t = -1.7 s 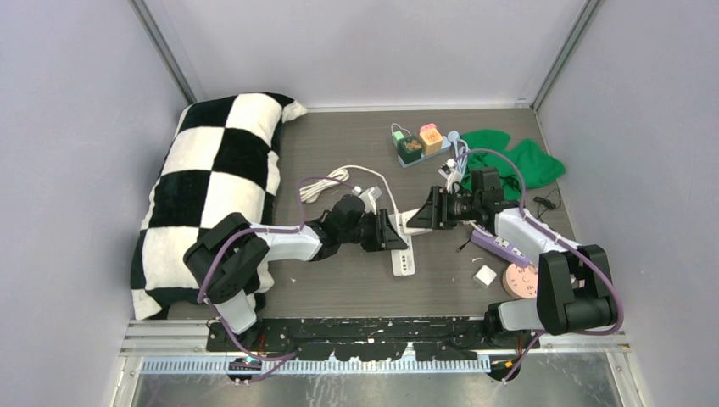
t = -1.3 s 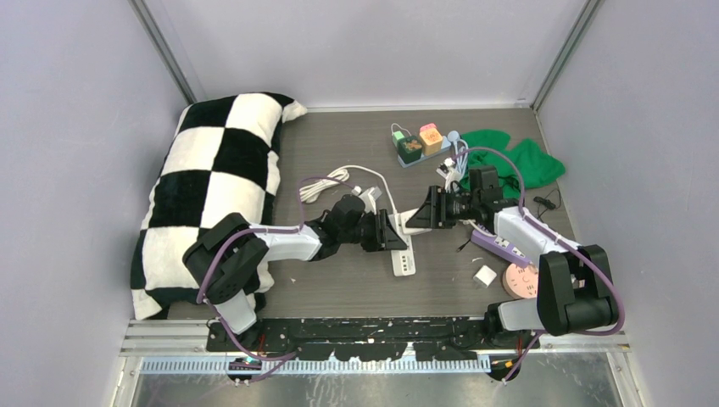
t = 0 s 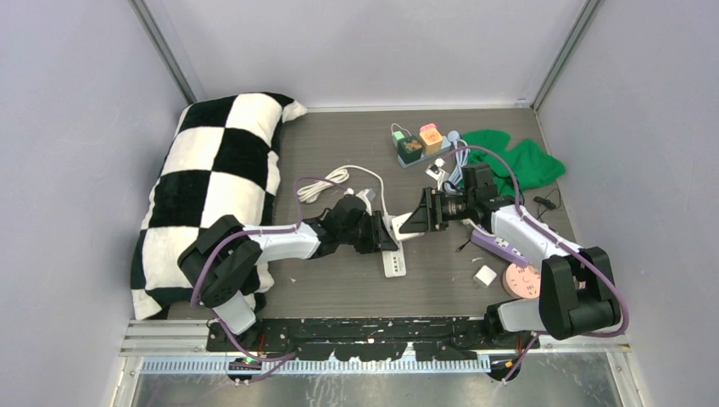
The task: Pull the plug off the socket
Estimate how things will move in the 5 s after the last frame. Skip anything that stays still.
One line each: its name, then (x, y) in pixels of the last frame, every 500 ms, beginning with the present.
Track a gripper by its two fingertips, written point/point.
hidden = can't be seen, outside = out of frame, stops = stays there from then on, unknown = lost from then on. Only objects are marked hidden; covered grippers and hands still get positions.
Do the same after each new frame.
white power strip: (392, 246) (390, 247) (387, 249) (386, 249) (386, 248) (387, 248) (395, 241) (402, 235) (408, 226) (411, 212) (410, 210)
white cube plug adapter: (409, 226) (430, 232) (457, 250) (468, 258) stops
robot's left gripper: (387, 249)/(395, 247) (385, 251)/(393, 249) (381, 252)/(389, 251) (381, 252)/(389, 251) (383, 251)/(390, 250) (382, 251)/(390, 250) (385, 250)/(392, 248) (393, 243)/(400, 242) (405, 232)/(411, 229) (410, 215)/(416, 211) (407, 215)/(415, 211)
robot's right gripper: (400, 230)/(407, 230) (428, 236)/(436, 229) (456, 260)/(466, 250) (462, 265)/(475, 258) (462, 263)/(483, 253) (465, 255)/(487, 245) (459, 253)/(478, 242) (453, 244)/(469, 231) (437, 230)/(447, 217) (422, 232)/(437, 225) (411, 233)/(425, 227)

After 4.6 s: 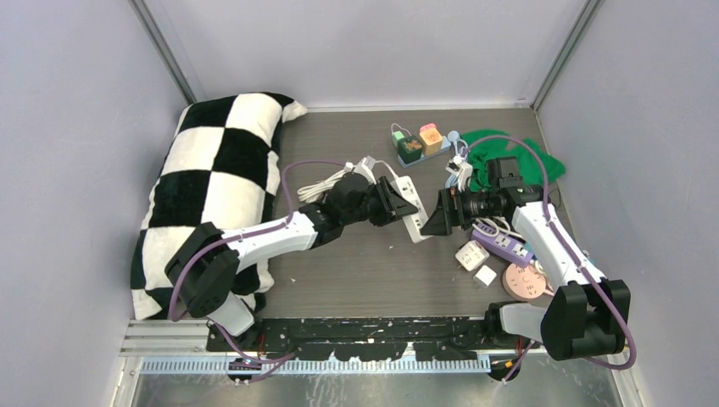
white power strip: (411, 209) (410, 210) (409, 210) (410, 212) (425, 206) (438, 196) (447, 173) (459, 146) (501, 100) (563, 70) (598, 76)
robot's left gripper: (409, 214)/(416, 211) (406, 216)/(414, 211) (406, 216)/(413, 211) (402, 219)/(416, 210) (390, 215)/(415, 206) (363, 210)/(385, 205) (353, 210)/(374, 205) (348, 213)/(368, 207) (346, 216)/(366, 210) stops
robot's right gripper: (421, 232)/(436, 225) (410, 233)/(424, 227) (407, 233)/(420, 229) (409, 237)/(418, 233) (423, 235)/(430, 231) (450, 221)/(457, 213) (460, 195)/(469, 184) (468, 172)/(479, 159) (498, 127)/(513, 115) (591, 53)/(610, 47) (617, 77)/(636, 76)

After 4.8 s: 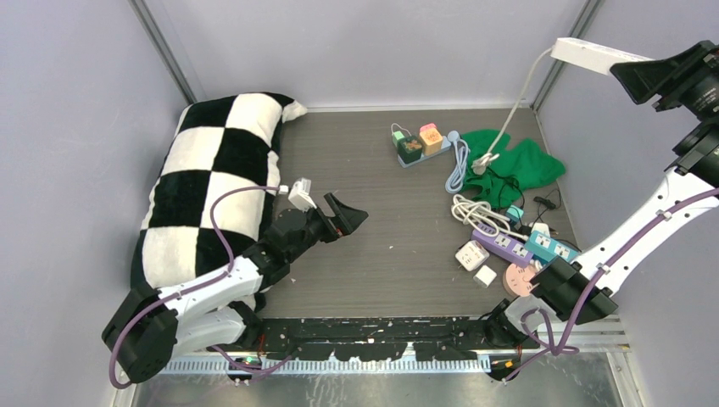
white power strip: (607, 60) (577, 121) (544, 187) (530, 208) (522, 214) (524, 217) (527, 220) (527, 227) (523, 231) stops
robot's left gripper: (345, 220)/(365, 213) (347, 222)/(367, 213) (349, 223)/(369, 214) (352, 226)/(372, 217) (354, 225)/(373, 216) (354, 225)/(372, 215) (354, 225)/(372, 215) (354, 224)/(372, 214) (348, 219)/(366, 209) (342, 202)/(364, 198) (359, 182)/(378, 174)
robot's right gripper: (615, 65)/(634, 63) (592, 123)/(613, 121) (557, 187)/(573, 186) (543, 213)/(558, 212) (524, 211)/(538, 209) (516, 220)/(536, 219) (529, 209)/(556, 208) (536, 195)/(565, 194) (515, 189)/(540, 186) (470, 200)/(488, 196) (463, 210)/(479, 204)

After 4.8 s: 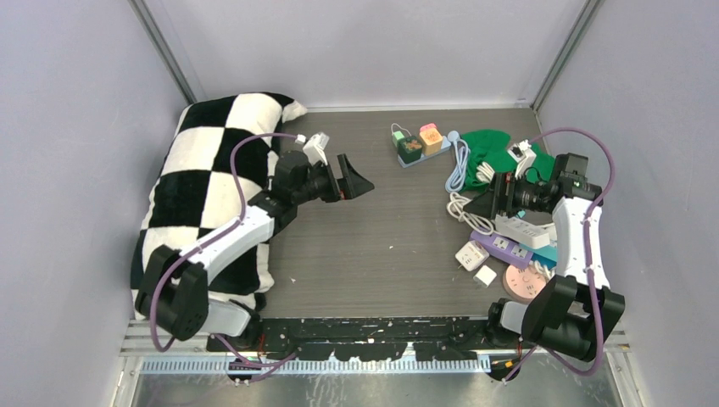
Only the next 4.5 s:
light blue power strip: (424, 153) (424, 153) (424, 153) (424, 153) (424, 153) (424, 153) (423, 153) (420, 155) (408, 162) (392, 181)
dark green cube adapter: (409, 148) (409, 148) (409, 148) (409, 148) (409, 148) (409, 148) (409, 149) (406, 153) (398, 166) (385, 184)
orange cube adapter: (431, 141) (431, 141) (431, 141) (431, 141) (431, 141) (431, 141) (431, 141) (427, 142) (414, 150) (398, 166)
robot's left gripper: (351, 189)/(372, 186) (382, 164)/(393, 148) (383, 154)/(394, 135) (386, 154)/(395, 135) (393, 148)/(399, 131) (399, 150)/(404, 135) (402, 145)/(405, 137) (396, 148)/(399, 140) (384, 163)/(387, 155) (371, 185)/(373, 177)

